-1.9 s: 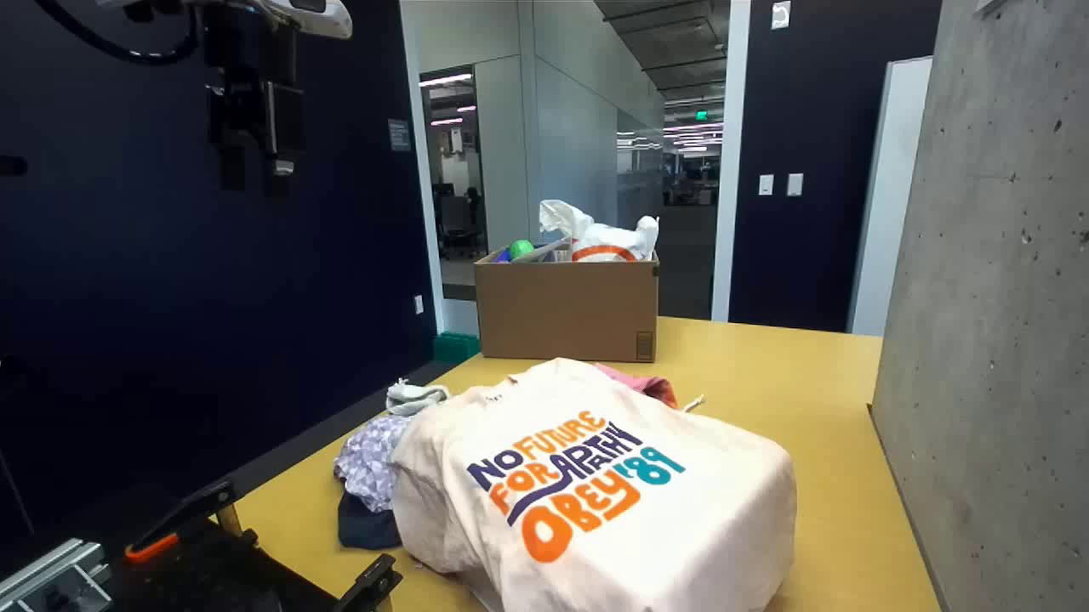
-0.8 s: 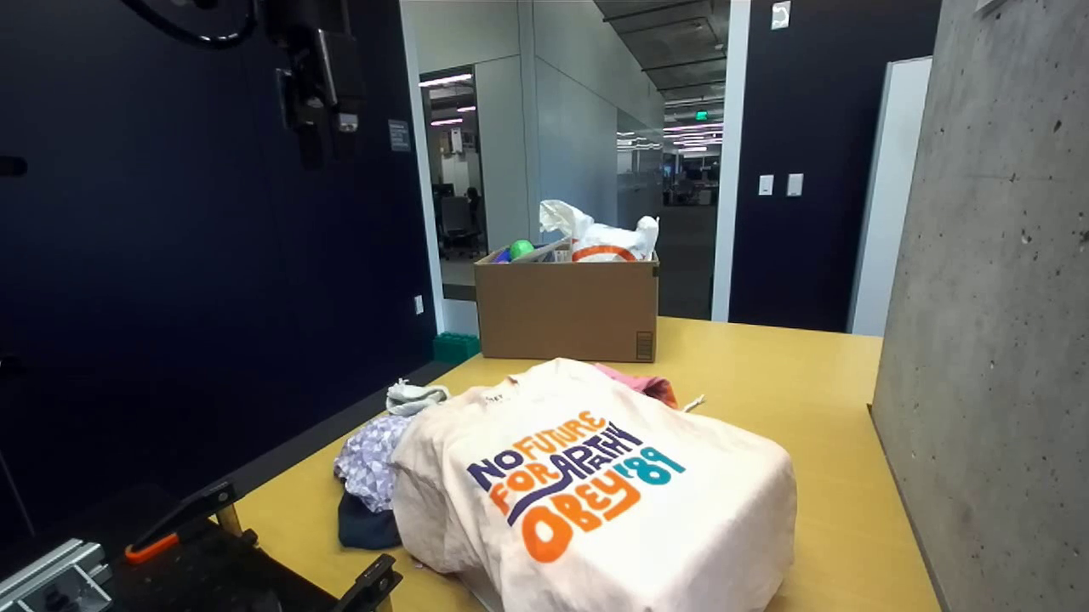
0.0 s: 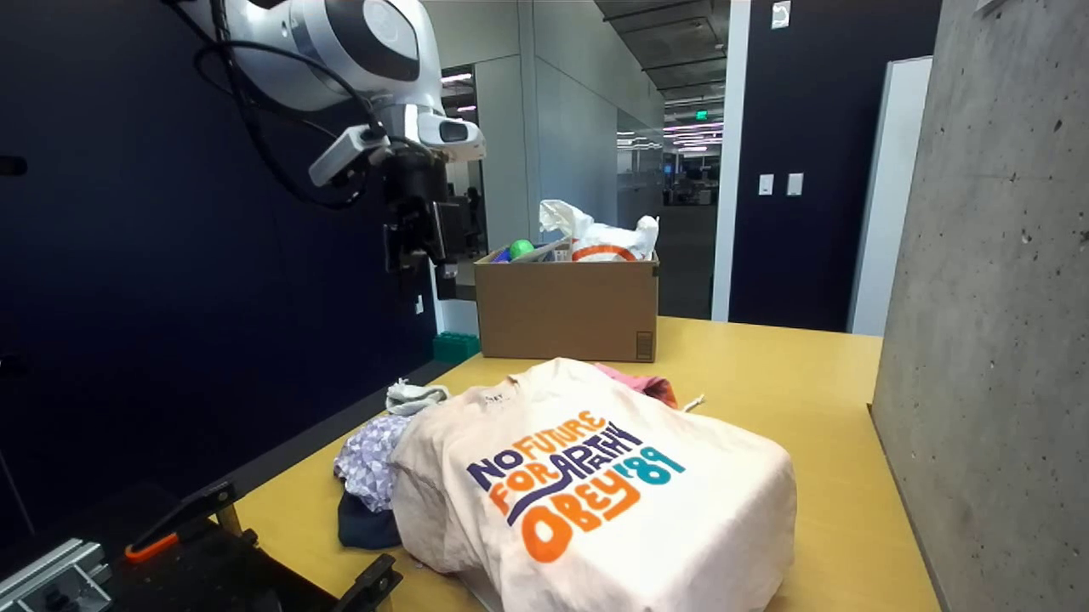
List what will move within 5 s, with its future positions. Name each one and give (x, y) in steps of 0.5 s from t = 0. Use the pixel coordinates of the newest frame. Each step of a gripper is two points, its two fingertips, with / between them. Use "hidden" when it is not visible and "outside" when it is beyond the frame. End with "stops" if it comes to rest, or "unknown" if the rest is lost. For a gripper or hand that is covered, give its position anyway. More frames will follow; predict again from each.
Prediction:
pale peach printed T-shirt: (592, 493) (592, 493) (592, 492) (592, 492) (592, 491) (590, 489) (585, 481) (573, 467) (566, 461) (566, 462) (568, 471)
gripper: (449, 298)/(414, 303) (481, 363)/(444, 363) (495, 398)/(458, 396) (502, 401)/(468, 400) (494, 403)/(480, 403) (485, 394)/(483, 394) (487, 351)/(485, 351) (484, 313)/(482, 314) (484, 296)/(482, 297) (499, 299)/(497, 299) (522, 314)/(520, 315)

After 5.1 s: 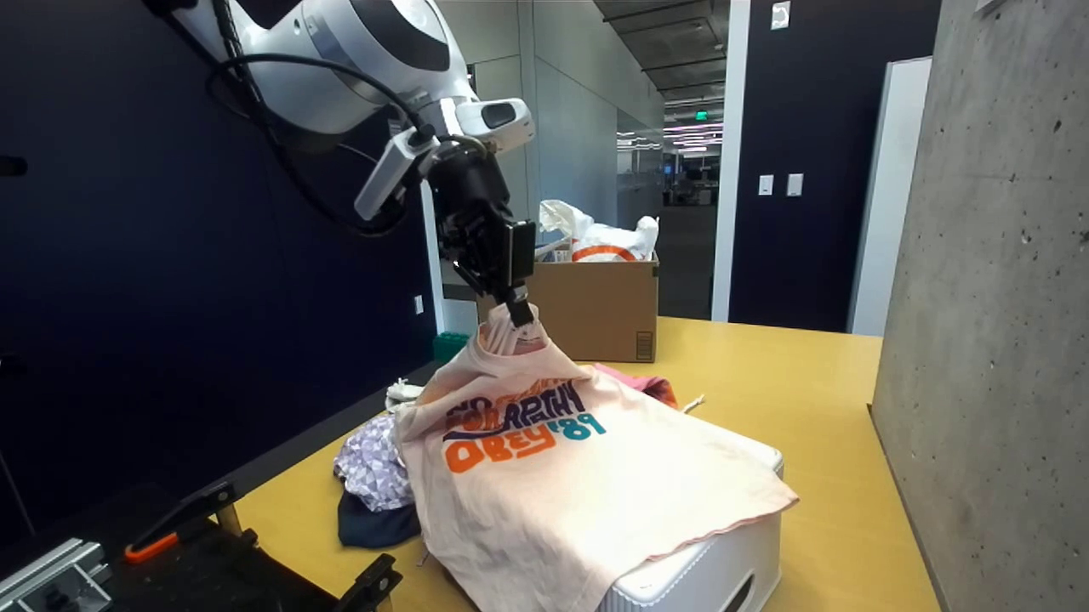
pale peach printed T-shirt: (568, 473) (583, 506) (601, 530) stops
gripper: (526, 321)/(524, 322) (555, 397)/(553, 398) (592, 459)/(571, 454) (606, 433)/(559, 421) (585, 407)/(543, 383) (570, 448)/(532, 412) (572, 484)/(535, 439) (585, 484)/(546, 437) (592, 453)/(551, 411) (597, 456)/(553, 415) (597, 436)/(553, 397)

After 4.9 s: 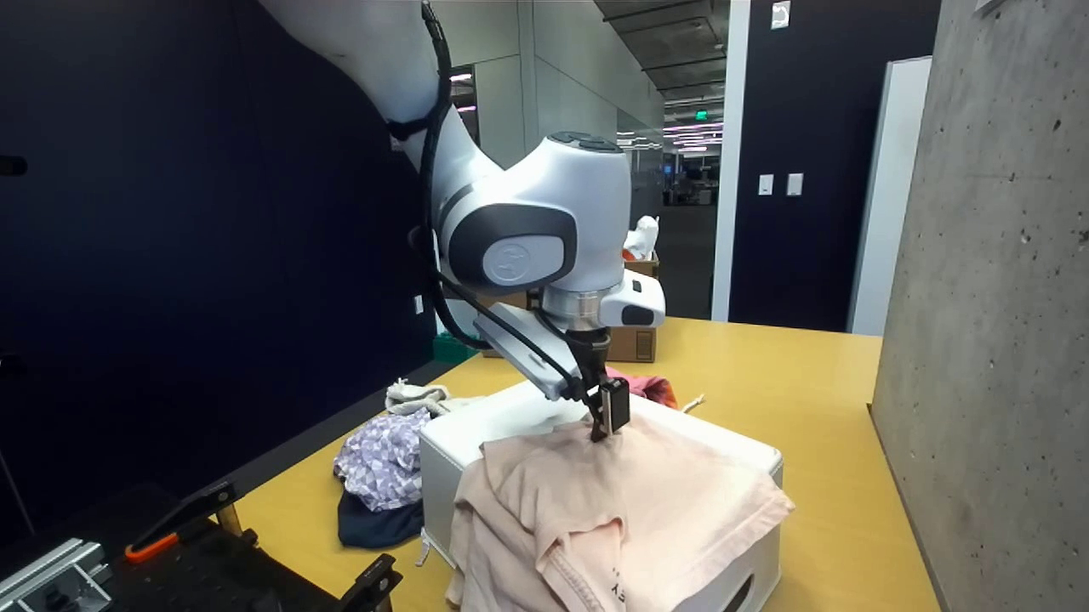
pale peach printed T-shirt: (599, 524) (589, 514) (573, 503) (566, 496) (556, 491) stops
gripper: (597, 439)/(553, 400) (594, 422)/(551, 386) (589, 412)/(547, 379) (601, 402)/(557, 372) (608, 387)/(565, 360) (617, 369)/(571, 346) (627, 337)/(572, 329) (582, 389)/(524, 389) (590, 424)/(534, 421) (578, 426)/(549, 424) (580, 424)/(578, 424)

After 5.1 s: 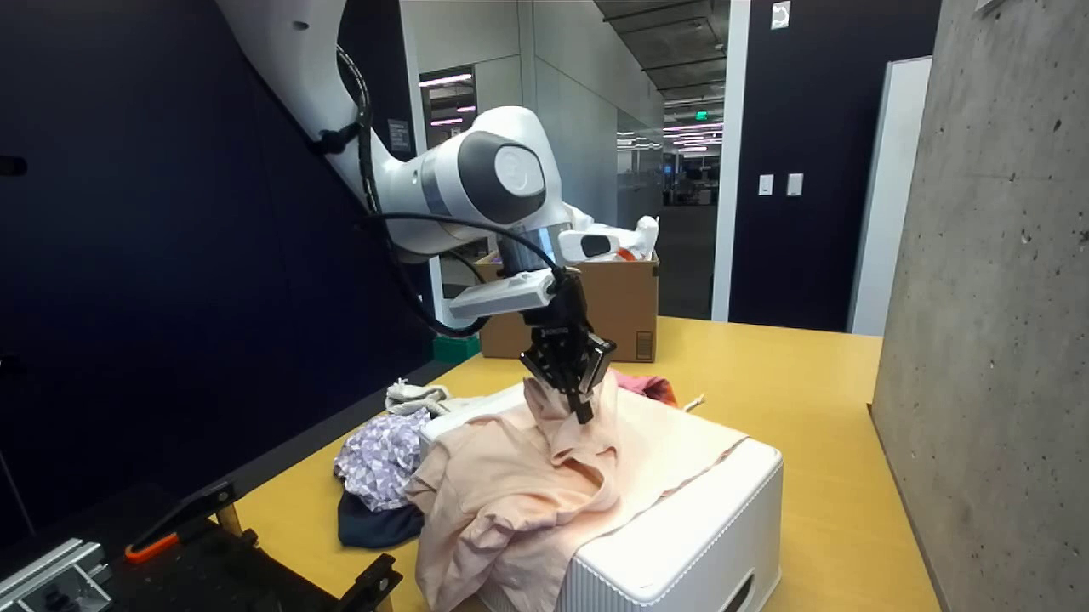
gripper: (585, 421)/(583, 421) (637, 417)/(636, 417) (684, 447)/(683, 447) (716, 450)/(686, 447) (699, 390)/(639, 388) (610, 404)/(557, 398) (586, 425)/(535, 417) (595, 450)/(542, 441) (609, 452)/(570, 446) (597, 455)/(589, 454) (600, 447)/(600, 447)

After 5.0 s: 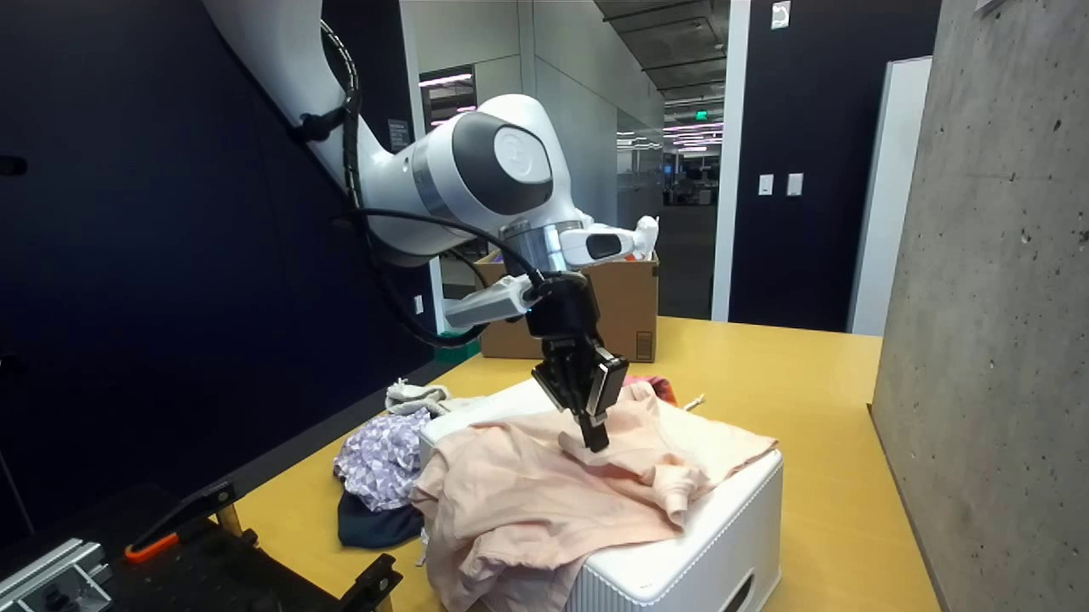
gripper: (600, 447)/(600, 447) (625, 429)/(624, 429) (705, 406)/(704, 406) (750, 400)/(749, 400) (781, 428)/(780, 428) (810, 412)/(782, 411) (746, 356)/(693, 352) (641, 373)/(601, 350) (597, 421)/(562, 391) (587, 462)/(554, 427) (578, 491)/(546, 453)

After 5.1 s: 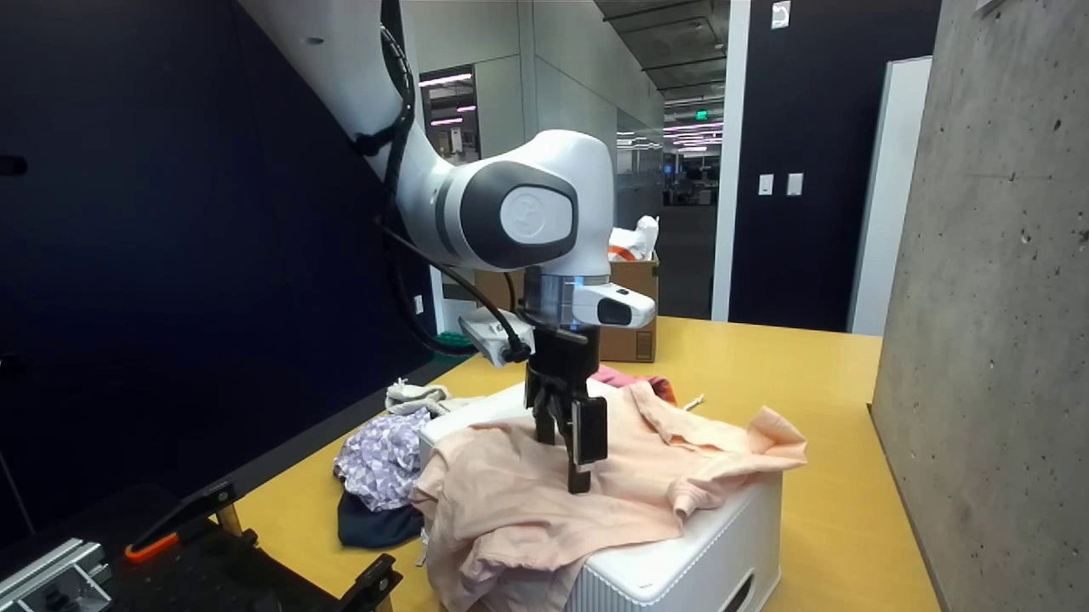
pale peach printed T-shirt: (580, 491) (579, 485) (578, 478) (575, 473) (571, 468) stops
gripper: (578, 490)/(546, 453) (573, 486)/(541, 450) (585, 473)/(551, 440) (597, 450)/(562, 422) (607, 426)/(571, 403) (598, 407)/(563, 387) (516, 386)/(483, 374) (482, 417)/(440, 416) (482, 411)/(437, 414) (476, 426)/(432, 429) (464, 440)/(445, 441)

